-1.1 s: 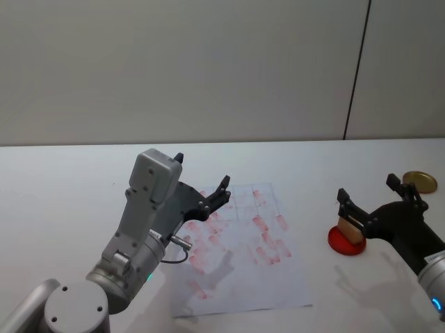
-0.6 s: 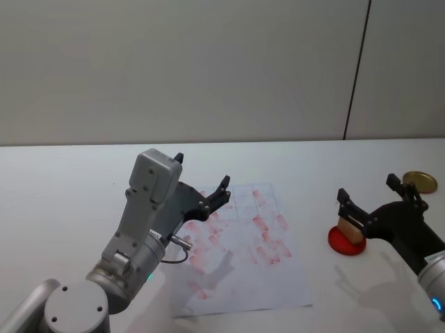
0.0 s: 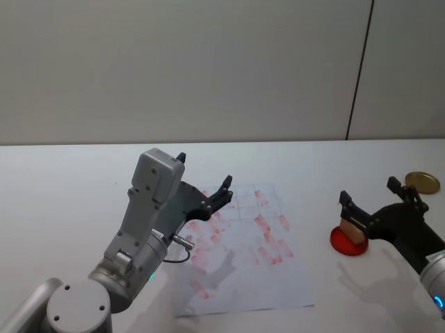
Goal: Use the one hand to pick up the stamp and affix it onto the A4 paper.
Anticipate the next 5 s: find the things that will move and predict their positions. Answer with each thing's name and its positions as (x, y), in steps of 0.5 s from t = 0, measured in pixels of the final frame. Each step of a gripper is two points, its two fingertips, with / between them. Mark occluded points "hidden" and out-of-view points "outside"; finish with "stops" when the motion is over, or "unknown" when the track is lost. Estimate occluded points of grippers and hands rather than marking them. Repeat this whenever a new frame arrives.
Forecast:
wooden block stamp: (351, 228) (351, 228) (351, 228) (351, 228) (351, 228) (351, 226) (351, 223) (334, 211) (303, 218) (274, 231) (265, 251)
robot's right gripper: (341, 197)/(385, 183) (337, 204)/(378, 191) (331, 211)/(371, 198) (330, 219)/(368, 206) (330, 223)/(364, 212) (337, 222)/(353, 217) (343, 220)/(351, 217) (326, 205)/(334, 201) (287, 208)/(295, 203) (262, 228)/(270, 222) (254, 248)/(261, 242)

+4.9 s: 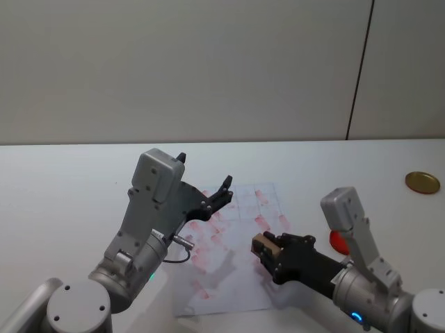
wooden block stamp: (266, 248) (264, 260) (263, 264) (262, 267) (263, 252) (291, 221) (334, 214) (340, 218) (346, 222) (350, 226) (348, 227)
robot's right gripper: (255, 245)/(262, 239) (252, 257)/(259, 251) (253, 266)/(259, 259) (252, 267)/(259, 261) (254, 250)/(261, 243) (280, 219)/(288, 214) (321, 209)/(329, 205) (344, 212)/(352, 208) (345, 215)/(353, 212) (340, 220)/(348, 217) (334, 225)/(350, 218)

